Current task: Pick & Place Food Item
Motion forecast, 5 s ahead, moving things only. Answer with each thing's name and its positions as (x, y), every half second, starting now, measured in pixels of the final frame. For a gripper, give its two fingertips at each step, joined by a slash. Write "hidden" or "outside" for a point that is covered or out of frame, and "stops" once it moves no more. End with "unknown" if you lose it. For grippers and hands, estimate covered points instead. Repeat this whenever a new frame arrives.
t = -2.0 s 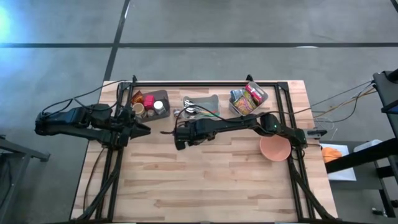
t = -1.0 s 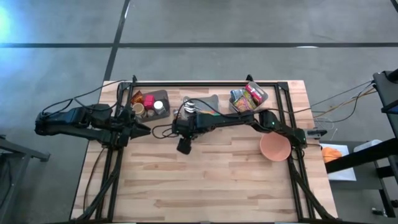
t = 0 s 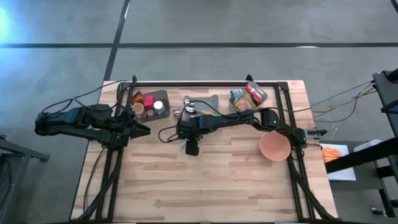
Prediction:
spoon with light blue handle: (193, 142) (193, 141) (188, 144) (184, 146) (181, 150) (183, 156) stops
robot's left gripper: (151, 130)/(151, 133) (151, 130)/(151, 134) (151, 131)/(150, 134) (150, 132)/(150, 135) (150, 145)/(149, 148) (168, 147)/(168, 150) (172, 157)/(171, 158) (172, 157)/(172, 157) (171, 155)/(171, 156) stops
robot's right gripper: (189, 144)/(190, 138) (191, 142)/(191, 141) (188, 145)/(188, 145) (185, 148)/(185, 147) (181, 150)/(181, 149) (183, 155)/(183, 154) (183, 154)/(183, 153) stops

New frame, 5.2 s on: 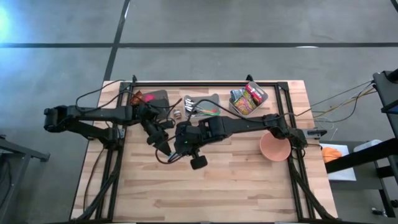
spoon with light blue handle: (183, 153) (183, 152) (183, 151) hidden hidden (183, 88) (185, 91) (184, 93) (183, 94) (183, 90) (188, 82)
robot's left gripper: (171, 155)/(170, 156) (171, 158)/(170, 159) (172, 159)/(172, 159) (175, 154)/(175, 154) (187, 132)/(187, 133) (190, 106)/(189, 106) (191, 108)/(190, 109) (192, 109)/(191, 110) (193, 109)/(190, 110) (192, 111)/(183, 114) (179, 117)/(172, 120)
robot's right gripper: (183, 151)/(182, 151) (181, 150)/(181, 149) (180, 150)/(180, 149) (181, 140)/(181, 138) (177, 119)/(182, 108) (185, 100)/(191, 93) (183, 96)/(188, 91) (182, 99)/(185, 95) (180, 100)/(181, 99) (181, 95)/(182, 94) (194, 84)/(195, 83)

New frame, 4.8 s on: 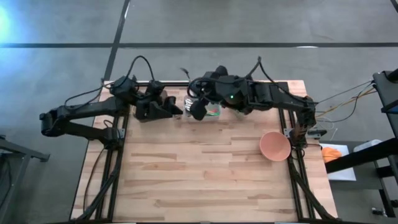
spoon with light blue handle: (188, 82) hidden hidden hidden (194, 105) (194, 107) (195, 108) (195, 108) (195, 108) stops
robot's left gripper: (184, 114)/(173, 117) (168, 114)/(162, 120) (160, 112)/(154, 118) (161, 109)/(158, 114) (161, 111)/(158, 116) stops
robot's right gripper: (190, 87)/(191, 86) (199, 89)/(199, 88) (202, 104)/(202, 103) (205, 106)/(206, 105) (204, 111)/(205, 110) (203, 115)/(204, 114) (204, 116)/(204, 115) (204, 116)/(204, 114) (203, 119)/(204, 115) (202, 120)/(205, 113) (200, 115)/(203, 108)

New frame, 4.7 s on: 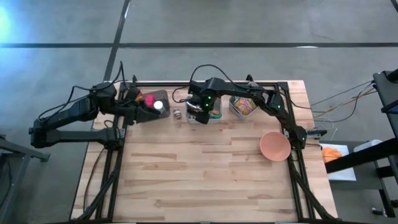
robot's left gripper: (161, 113)/(159, 117) (161, 114)/(159, 117) (158, 115)/(158, 120) (168, 116)/(173, 124) (174, 107)/(175, 119) (183, 111)/(175, 120) (182, 114)/(173, 121) (183, 111)/(173, 117) (183, 113)/(175, 118) (181, 118)/(176, 122) (184, 122)/(182, 129)
robot's right gripper: (202, 120)/(205, 113) (193, 112)/(198, 106) (184, 106)/(191, 101) (209, 100)/(216, 93) (221, 99)/(228, 91) (222, 105)/(228, 95) (223, 111)/(228, 101) stops

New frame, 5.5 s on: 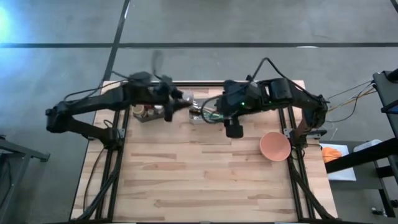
small clear spice jar: (187, 98) (179, 73) (177, 68) (178, 72) (180, 89) (183, 101) (185, 100) (186, 102) (188, 105) (189, 103) (196, 112)
robot's left gripper: (192, 99)/(193, 106) (185, 69)/(182, 73) (183, 63)/(177, 66) (185, 67)/(177, 68) (189, 94)/(181, 96) (188, 98)/(182, 103) (190, 98)/(187, 105) (191, 99)/(188, 107) (194, 104)/(191, 111) (194, 103)/(191, 111) (195, 103)/(188, 114)
robot's right gripper: (217, 120)/(217, 107) (203, 97)/(206, 83) (193, 92)/(198, 78) (190, 91)/(195, 77) (186, 98)/(192, 82) (196, 103)/(202, 90) (194, 112)/(199, 101) (187, 116)/(191, 106) (185, 114)/(189, 104) (185, 113)/(189, 105) (191, 121)/(193, 112)

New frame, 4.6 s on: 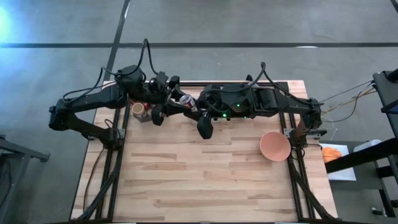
small clear spice jar: (189, 103) (197, 114) (201, 123) (198, 121) (197, 121) (197, 121) (197, 122) (196, 120) (193, 114) (188, 103) (184, 96)
robot's left gripper: (194, 103)/(191, 110) (195, 104)/(188, 116) (194, 108)/(192, 121) (200, 114)/(198, 130) (202, 115)/(200, 131) (204, 120)/(201, 132) (203, 123)/(200, 131) (202, 122)/(199, 130) (197, 110)/(194, 118) (194, 103)/(191, 111) (190, 92)/(186, 98)
robot's right gripper: (185, 112)/(189, 105) (196, 124)/(197, 116) (202, 130)/(202, 121) (201, 129)/(201, 120) (199, 131)/(199, 122) (199, 133)/(199, 124) (199, 133)/(199, 126) (198, 134)/(197, 125) (196, 124)/(196, 117) (198, 123)/(197, 116) (200, 104)/(201, 96)

